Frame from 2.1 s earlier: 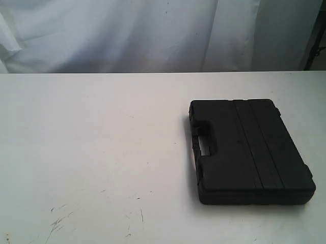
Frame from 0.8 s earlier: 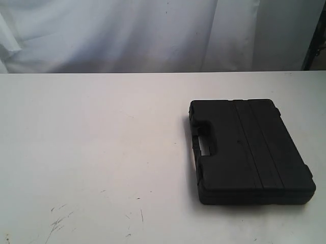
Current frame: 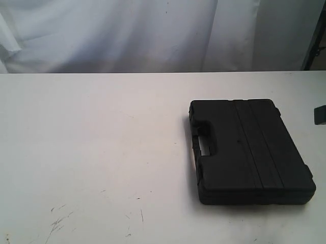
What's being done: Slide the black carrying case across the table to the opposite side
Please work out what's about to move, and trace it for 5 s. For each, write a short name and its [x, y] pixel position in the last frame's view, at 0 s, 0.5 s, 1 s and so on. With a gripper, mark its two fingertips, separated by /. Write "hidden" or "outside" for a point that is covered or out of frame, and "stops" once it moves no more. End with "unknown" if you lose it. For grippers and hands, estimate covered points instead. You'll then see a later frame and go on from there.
black carrying case: [249, 151] [249, 151] [249, 151] [249, 151] [249, 151] [249, 151] [249, 151] [249, 151] [233, 153] [213, 154] [192, 153]
robot's right gripper: [318, 140]/[318, 140] [291, 111]/[291, 111] [216, 105]/[216, 105] [180, 117]/[180, 117] [172, 140]/[185, 140] [168, 147]/[182, 147] [170, 139]/[184, 138] [166, 152]/[180, 151] [162, 153]/[169, 153] [136, 154]/[144, 154] [116, 153]/[124, 154]

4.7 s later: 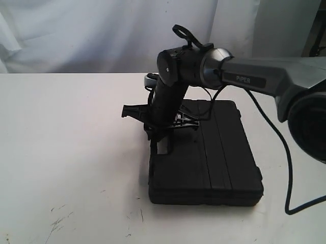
black carrying case: [202, 153] [185, 152] [170, 151] [164, 150] [158, 148] [157, 150] [156, 149] [154, 148] stops
robot's right gripper: [127, 151]/[134, 152] [111, 152]/[119, 153] [96, 153]/[103, 154] [88, 149]/[96, 151] [84, 150]/[92, 151] [84, 154]/[91, 155] [76, 149]/[88, 152] [91, 131]/[101, 131] [105, 78]/[105, 78] [81, 57]/[81, 57] [77, 52]/[77, 52]

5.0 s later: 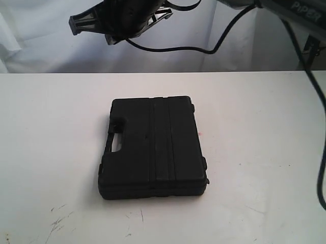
robot's right gripper: [77, 52]/[77, 52] [108, 50]/[108, 50] [150, 28]/[150, 28] [159, 22]/[159, 22] [241, 20]/[241, 20] outside outside outside outside stops

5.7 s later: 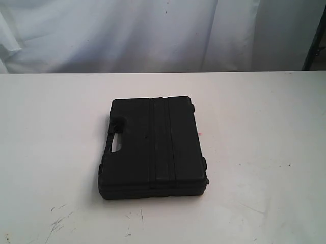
robot's left gripper: outside outside outside outside outside [58, 86]/[58, 86] [91, 114]/[91, 114] [93, 121]/[113, 120] [98, 138]/[116, 137] [100, 144]/[119, 143] [108, 143]/[115, 143]

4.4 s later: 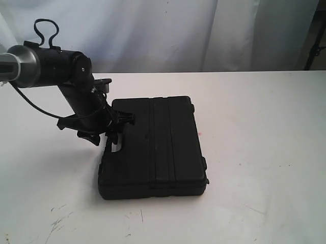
black carrying case: [153, 148] [152, 148] [137, 152] [119, 152] [101, 152] [78, 152] [74, 151] [71, 151] stops
robot's left gripper: [100, 143]/[118, 142] [108, 144]/[115, 144] [95, 145]/[101, 145] [69, 145]/[76, 146] [58, 143]/[65, 144] [37, 145]/[44, 146] [31, 142]/[38, 143] [18, 129]/[44, 132] [36, 69]/[36, 69] outside outside

